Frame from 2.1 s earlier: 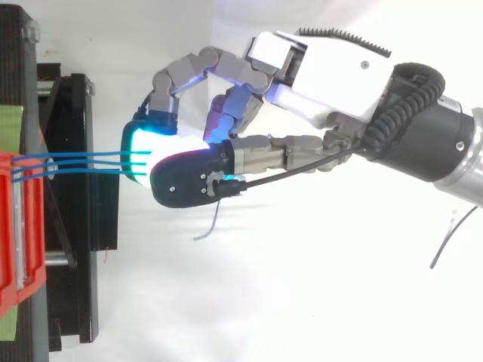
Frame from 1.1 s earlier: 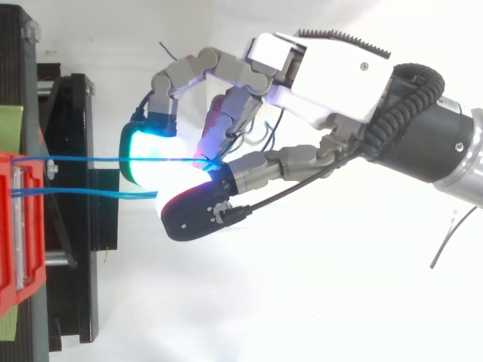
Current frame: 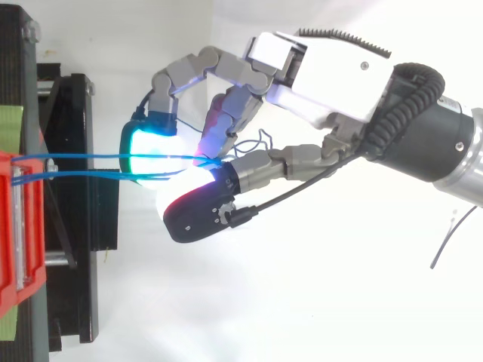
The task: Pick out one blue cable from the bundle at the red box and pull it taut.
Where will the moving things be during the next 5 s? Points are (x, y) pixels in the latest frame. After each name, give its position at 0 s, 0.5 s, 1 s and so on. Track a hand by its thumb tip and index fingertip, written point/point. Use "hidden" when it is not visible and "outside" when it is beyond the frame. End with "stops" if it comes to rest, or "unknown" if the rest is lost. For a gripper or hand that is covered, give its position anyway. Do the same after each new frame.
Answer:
blue cable: (168, 157) (158, 156) (163, 158) (167, 161) (165, 156) (164, 147) (163, 142) (165, 148) (166, 152) stops
blue cable: (160, 175) (152, 175) (156, 183) (161, 188) (160, 185) (157, 180) (156, 178) (161, 188) (165, 194) (164, 186) (160, 178)
blue cable: (158, 179) (151, 178) (153, 186) (146, 206) (136, 214) (130, 210) (125, 208) (126, 213) (126, 216) (125, 214) (125, 208)
robot hand: (160, 213)/(148, 189) (153, 189)/(147, 188) (153, 197)/(146, 188) (160, 211)/(148, 189) (161, 212)/(146, 188) (158, 205)/(141, 185) (156, 200)/(137, 183) (158, 207)/(138, 185) (161, 214)/(139, 186) (160, 214)/(140, 187) (155, 195)/(139, 186)

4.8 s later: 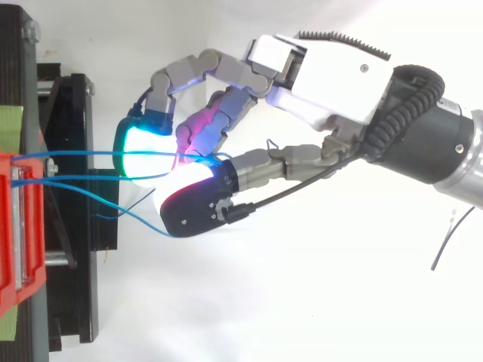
blue cable: (166, 153) (162, 155) (162, 155) (162, 155) (163, 157) (167, 159) (169, 161) (168, 165) (168, 162) (168, 160) (165, 158)
blue cable: (162, 176) (157, 183) (156, 181) (155, 181) (159, 188) (166, 196) (167, 197) (162, 195) (162, 195) (160, 189) (158, 177)
robot hand: (157, 208)/(139, 186) (152, 175)/(140, 186) (151, 182)/(140, 186) (151, 191)/(141, 186) (157, 206)/(147, 189) (167, 225)/(168, 196) (167, 225)/(166, 197) (166, 222)/(147, 198) (160, 215)/(148, 195) (159, 213)/(146, 193) (162, 214)/(130, 180)

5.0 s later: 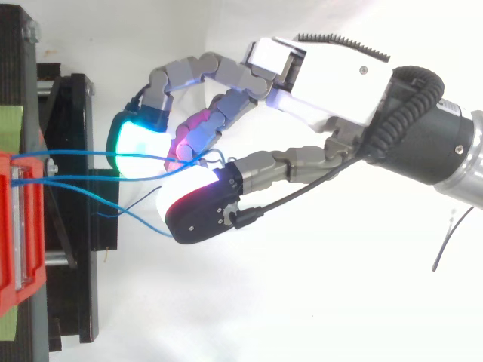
blue cable: (158, 177) (158, 173) (155, 179) (155, 179) (155, 179) (155, 180) (155, 180) (155, 179) (158, 183) (121, 201) (103, 208)
blue cable: (125, 208) (125, 207) (126, 207) (126, 207) (126, 207) (126, 207) (126, 207) (126, 207) (127, 209) (127, 213) (127, 218)
robot hand: (162, 214)/(130, 180) (162, 214)/(133, 174) (151, 175)/(137, 176) (151, 183)/(137, 181) (149, 182)/(139, 185) (147, 175)/(144, 187) (148, 178)/(146, 188) (149, 179)/(149, 186) (163, 184)/(164, 191) (175, 187)/(174, 190) (187, 190)/(184, 194)

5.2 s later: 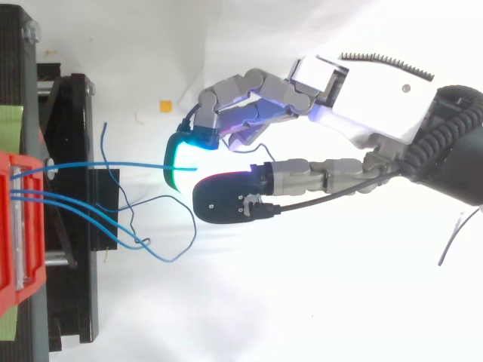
blue cable: (172, 167) (173, 166) (174, 166) (177, 163) (182, 163) (185, 166) stops
robot hand: (191, 192)/(188, 197) (192, 189)/(188, 196) (193, 187)/(188, 196) (198, 181)/(193, 193) (204, 181)/(196, 193) (205, 182)/(196, 194) stops

